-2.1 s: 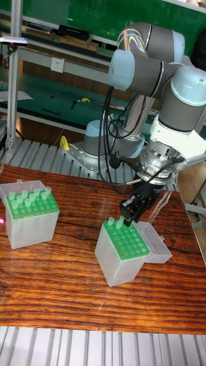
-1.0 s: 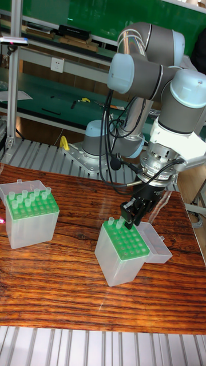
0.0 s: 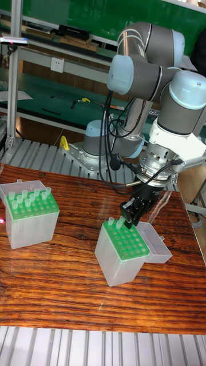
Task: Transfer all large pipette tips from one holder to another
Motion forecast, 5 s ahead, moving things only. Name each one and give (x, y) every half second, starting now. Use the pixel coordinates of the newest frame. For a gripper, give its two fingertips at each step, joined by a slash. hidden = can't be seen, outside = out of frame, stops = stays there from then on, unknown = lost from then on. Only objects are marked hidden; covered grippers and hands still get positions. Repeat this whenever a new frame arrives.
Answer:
large translucent pipette tip: (125, 236) (125, 236) (126, 234) (127, 232) (129, 229) (132, 220) (136, 211) (139, 205) (142, 197) (140, 198) (137, 200)
black two-finger gripper: (128, 227)/(135, 225) (128, 227)/(134, 225) (129, 225)/(134, 223) (130, 222)/(136, 220) (133, 218)/(138, 216) (137, 208)/(143, 207) (142, 199)/(148, 198) (145, 192)/(151, 191) (147, 184)/(154, 182) (145, 184)/(151, 183) (142, 184)/(149, 184)

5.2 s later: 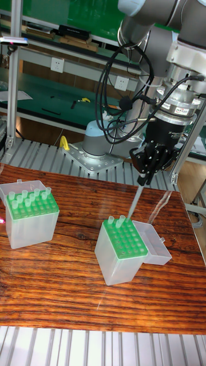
large translucent pipette tip: (136, 200) (118, 193) (100, 186) (82, 179) (73, 176) (64, 173) (56, 175) (47, 177) (45, 178) (45, 179) (44, 180)
black two-finger gripper: (141, 185)/(147, 184) (122, 177)/(129, 176) (104, 169)/(111, 168) (85, 161)/(92, 160) (75, 158)/(82, 157) (65, 155)/(72, 154) (57, 157)/(64, 156) (48, 159)/(56, 158) (46, 160)/(53, 159) (45, 161)/(52, 160) (44, 162)/(51, 161)

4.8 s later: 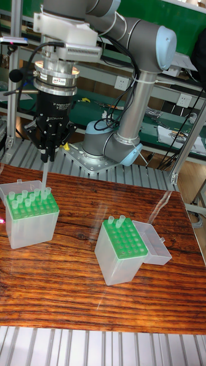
large translucent pipette tip: (44, 179) (43, 181) (41, 191) (40, 204) (39, 216) stops
black two-finger gripper: (44, 162)/(52, 161) (43, 162)/(50, 162) (42, 163)/(50, 162) (41, 165)/(51, 163) (40, 166)/(51, 164) (48, 173)/(60, 171) (57, 181)/(69, 179) (69, 185)/(80, 184) (87, 185)/(95, 185) (102, 190)/(110, 190) (117, 197)/(124, 197)

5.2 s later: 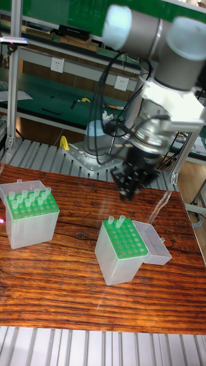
black two-finger gripper: (123, 200)/(129, 200) (125, 210)/(132, 210) (127, 220)/(134, 220) (128, 228)/(136, 227) (124, 228)/(132, 228) (119, 229)/(129, 228) (118, 228)/(127, 228) (117, 228)/(126, 228) (116, 228)/(125, 227) (117, 227)/(124, 226) (117, 226)/(124, 226)

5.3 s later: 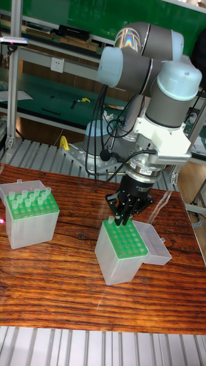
large translucent pipette tip: (115, 235) (119, 225) (125, 213) (127, 203) (127, 194) (118, 192) (109, 189) (104, 188) (96, 187) (76, 183) (66, 182)
black two-finger gripper: (117, 225)/(124, 225) (123, 214)/(130, 214) (129, 201)/(136, 201) (132, 189)/(139, 190) (131, 179)/(138, 179) (122, 177)/(129, 177) (113, 174)/(120, 174) (108, 173)/(115, 173) (99, 171)/(106, 171) (79, 166)/(85, 166) (69, 165)/(76, 164)

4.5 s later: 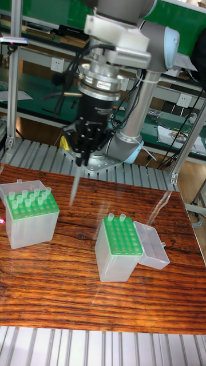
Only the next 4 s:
large translucent pipette tip: (76, 183) (66, 182) (57, 180) (56, 180) (57, 180) (57, 181) (57, 182) (56, 187) (51, 207)
black two-finger gripper: (79, 166)/(85, 166) (69, 165)/(76, 164) (60, 164)/(67, 163) (60, 163)/(67, 163) (60, 164)/(67, 163) (60, 164)/(67, 164) (60, 166)/(67, 165) (60, 167)/(67, 166) (60, 167)/(69, 166)

